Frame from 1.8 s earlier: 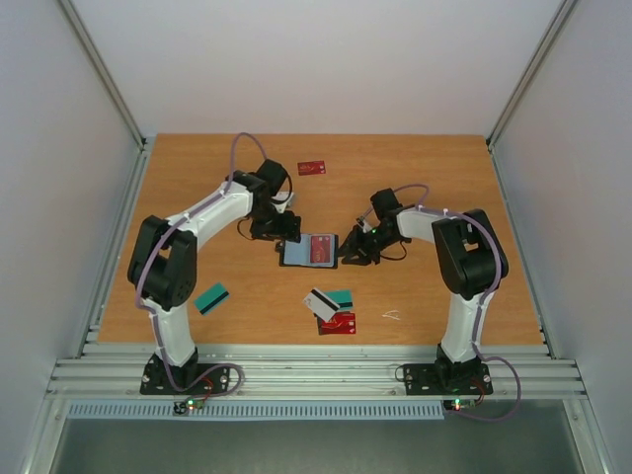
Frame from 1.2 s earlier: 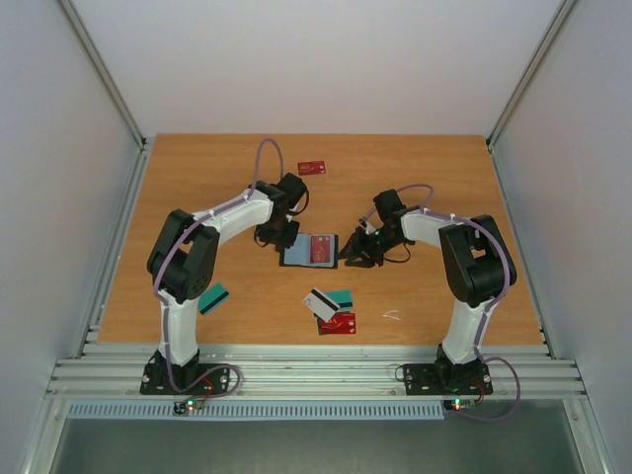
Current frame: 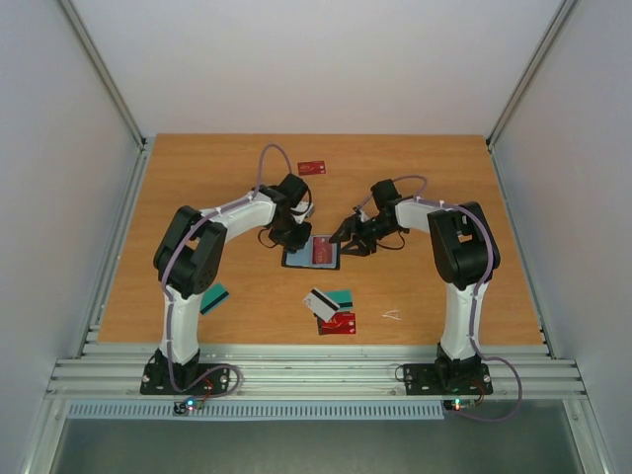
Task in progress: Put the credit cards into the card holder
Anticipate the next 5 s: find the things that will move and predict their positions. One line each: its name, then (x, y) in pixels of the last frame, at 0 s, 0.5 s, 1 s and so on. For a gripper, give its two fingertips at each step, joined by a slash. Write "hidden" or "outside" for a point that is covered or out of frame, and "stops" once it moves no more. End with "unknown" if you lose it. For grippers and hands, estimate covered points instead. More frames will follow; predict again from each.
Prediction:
black card holder: (311, 252) (321, 254) (327, 255) (333, 259) (333, 258) (329, 256) (327, 255) (324, 254) (320, 253) (316, 253) (313, 254)
robot's left gripper: (303, 248)/(304, 248) (314, 253)/(314, 253) (315, 254)/(315, 254) (322, 265)/(322, 265) (318, 261)/(318, 261) (317, 256)/(317, 256) (321, 253)/(321, 253) (322, 254)/(322, 254) (323, 254)/(323, 254) (322, 253)/(322, 253) (312, 256)/(312, 256)
robot's right gripper: (329, 245)/(339, 249) (326, 240)/(332, 246) (344, 237)/(353, 240) (352, 258)/(362, 261) (356, 261)/(366, 263) (352, 262)/(363, 263) (340, 258)/(349, 261) (338, 253)/(345, 257) (328, 248)/(336, 251) (326, 246)/(333, 249) (320, 242)/(327, 245)

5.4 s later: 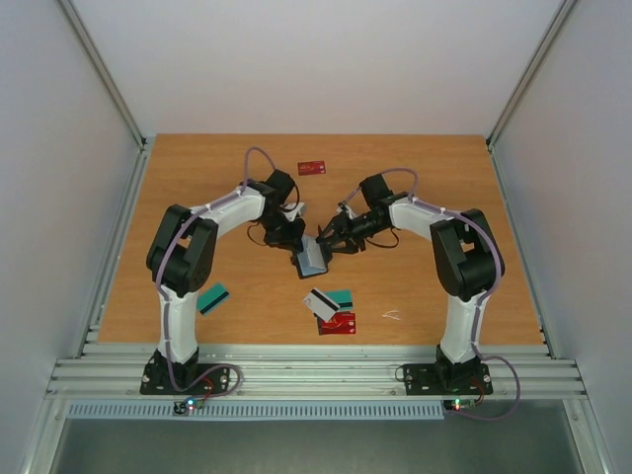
black card holder: (310, 257) (304, 262) stops
robot's left gripper: (303, 251)/(303, 251) (291, 255)/(291, 255) (285, 259)/(285, 259) (284, 263)/(284, 263) (278, 264)/(278, 264) (285, 261)/(285, 261) (297, 258)/(297, 258) (287, 258)/(301, 257) (291, 255)/(295, 254) (292, 260)/(292, 260) (292, 260)/(292, 260)
robot's right gripper: (317, 244)/(324, 247) (308, 243)/(314, 246) (298, 252)/(304, 255) (293, 263)/(297, 265) (296, 267)/(299, 269) (297, 267)/(301, 268) (300, 265)/(304, 267) (301, 264)/(305, 266) (301, 264)/(305, 265) (300, 256)/(305, 257) (292, 262)/(297, 262)

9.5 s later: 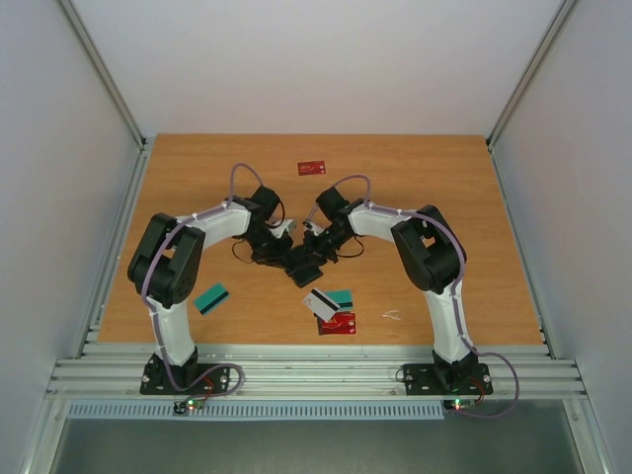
robot's left gripper: (292, 269)/(292, 269) (295, 269)/(295, 269) (297, 268)/(297, 268) (297, 268)/(297, 268) (298, 268)/(298, 268) (298, 268)/(298, 268) (298, 269)/(298, 269) (296, 272)/(296, 272) (292, 271)/(292, 271) (271, 223)/(277, 224) (203, 196)/(238, 196)
robot's right gripper: (297, 269)/(297, 269) (298, 266)/(301, 266) (304, 263)/(307, 263) (298, 254)/(298, 254) (301, 265)/(301, 265) (302, 264)/(302, 264) (304, 266)/(304, 266) (303, 268)/(303, 268) (304, 267)/(304, 267) (319, 221)/(323, 219) (394, 182)/(427, 176)

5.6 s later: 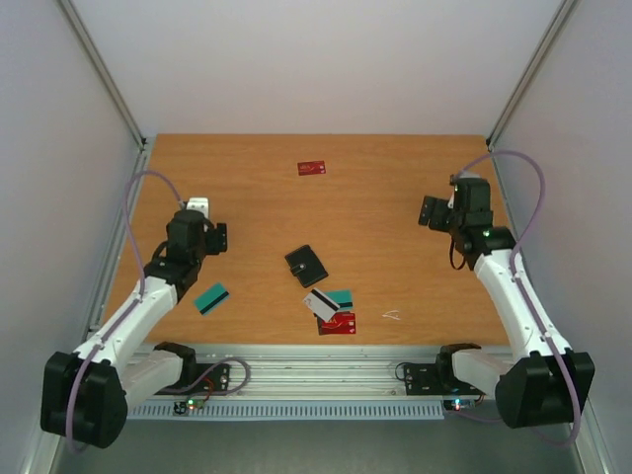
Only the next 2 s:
robot's left gripper: (186, 225)/(220, 226) (181, 240)/(216, 240) (173, 223)/(207, 219) (188, 217)/(221, 217) (189, 216)/(222, 217)
robot's right gripper: (425, 211)/(464, 204) (418, 239)/(452, 231) (409, 228)/(441, 217) stops

